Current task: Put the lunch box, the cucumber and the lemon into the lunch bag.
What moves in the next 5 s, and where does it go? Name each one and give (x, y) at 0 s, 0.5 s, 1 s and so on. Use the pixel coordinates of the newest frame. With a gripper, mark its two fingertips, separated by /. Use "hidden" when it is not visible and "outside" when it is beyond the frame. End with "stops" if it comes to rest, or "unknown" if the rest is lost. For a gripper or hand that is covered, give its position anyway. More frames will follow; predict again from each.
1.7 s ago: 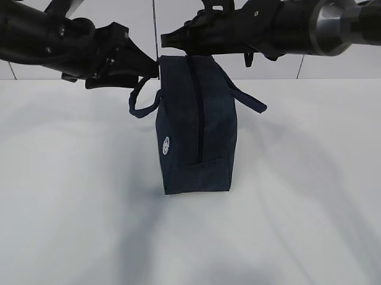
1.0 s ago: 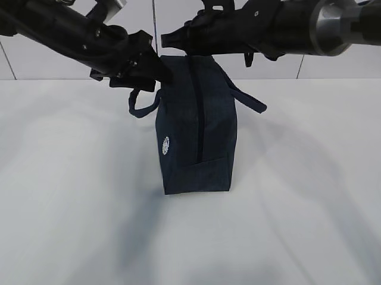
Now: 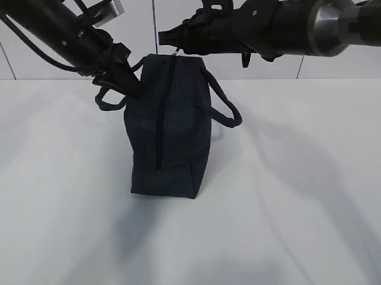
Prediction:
dark blue lunch bag: (170, 123) (175, 128) (180, 129) (179, 131) (177, 130) (174, 130) (171, 130) (168, 132) (167, 134) stops
robot's left gripper: (141, 96)/(141, 96) (146, 104)/(146, 104) (155, 109)/(155, 109) (153, 109)/(154, 109) (144, 95)/(158, 91) (143, 79)/(157, 74) (155, 85)/(163, 81) (156, 89)/(156, 89) (157, 89)/(157, 89) (171, 85)/(171, 85) (172, 80)/(172, 80)
robot's right gripper: (183, 39)/(183, 39) (186, 45)/(186, 45) (193, 47)/(193, 47) (190, 50)/(190, 50) (188, 54)/(188, 54) (187, 54)/(187, 54) (184, 57)/(184, 57) (183, 56)/(183, 56) (185, 58)/(185, 58) (197, 63)/(197, 63) (196, 76)/(196, 76)

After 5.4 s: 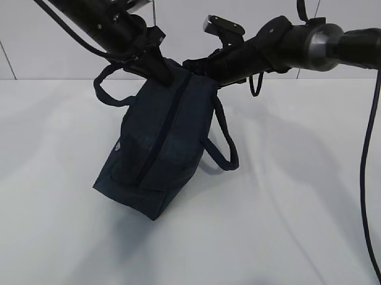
dark blue lunch bag: (162, 138) (158, 140) (139, 143) (138, 142) (138, 140) stops
robot's left gripper: (170, 82)/(170, 82) (163, 90)/(163, 90) (145, 102)/(145, 102) (137, 102)/(141, 101) (113, 84)/(125, 83) (78, 45)/(95, 44) (25, 1)/outside outside outside stops
robot's right gripper: (195, 83)/(195, 83) (196, 80)/(196, 80) (192, 66)/(204, 63) (225, 70)/(238, 62) (250, 36)/(267, 29) (272, 8)/(293, 3) outside outside outside stops

